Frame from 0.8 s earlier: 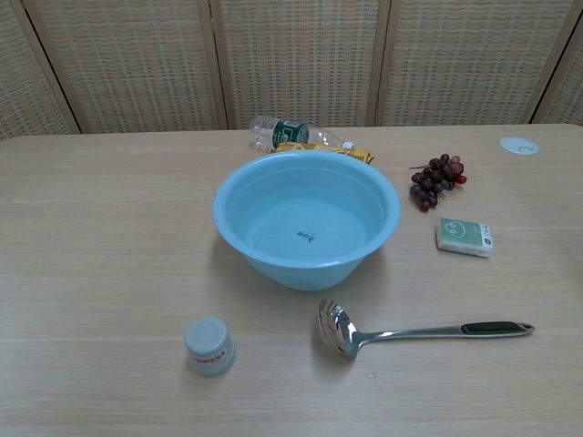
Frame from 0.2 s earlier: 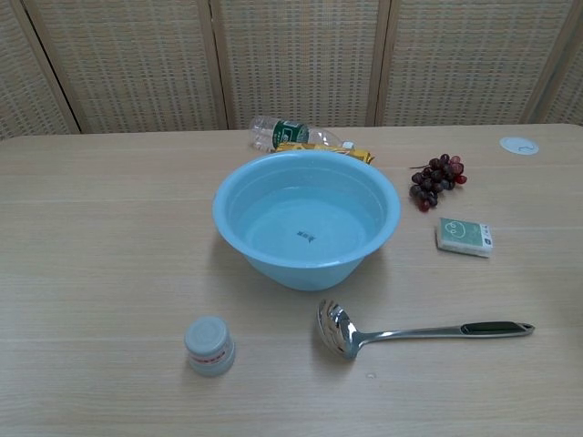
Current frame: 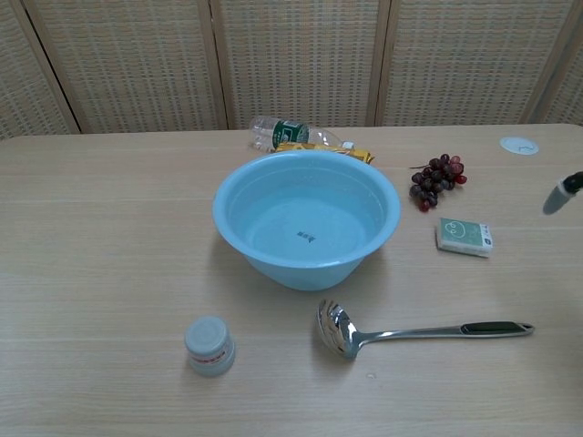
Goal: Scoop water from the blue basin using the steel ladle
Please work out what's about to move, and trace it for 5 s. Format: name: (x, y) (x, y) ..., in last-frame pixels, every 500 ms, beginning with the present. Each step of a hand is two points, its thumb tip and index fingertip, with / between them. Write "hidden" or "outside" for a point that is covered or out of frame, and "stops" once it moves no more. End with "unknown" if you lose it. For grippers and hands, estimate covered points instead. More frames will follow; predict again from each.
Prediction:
steel ladle: (415, 333) (415, 333) (415, 333) (415, 333) (415, 333) (419, 338) (446, 315) (468, 293) (447, 220) (392, 137) (368, 131)
five-fingered robot hand: (581, 259)/(546, 212) (494, 311)/(483, 286) (476, 326)/(467, 305) (474, 340)/(463, 320) (471, 341)/(462, 325) (475, 336)/(465, 321) (508, 308)/(497, 293) (538, 283)/(526, 268) (520, 203)/(507, 191) (449, 115)/(436, 101) (416, 100)/(403, 88)

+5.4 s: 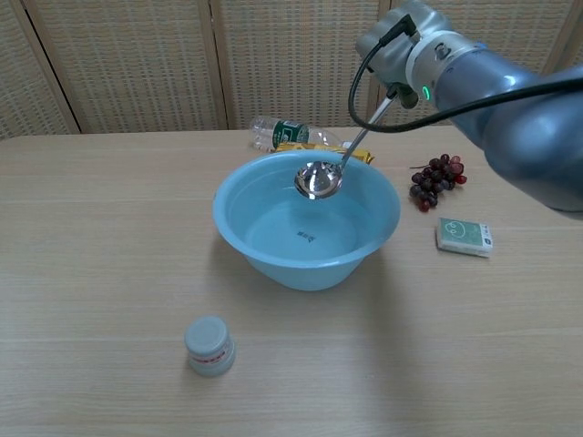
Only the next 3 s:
steel ladle: (356, 141) (352, 156) (353, 169) (359, 197) (368, 211) (366, 183) (360, 162)
five-fingered robot hand: (399, 102)/(386, 93) (380, 126)/(368, 117) (375, 152)/(362, 143) (390, 181)/(376, 173) (411, 184)/(397, 175) (412, 154)/(403, 144) (401, 137)/(394, 127)

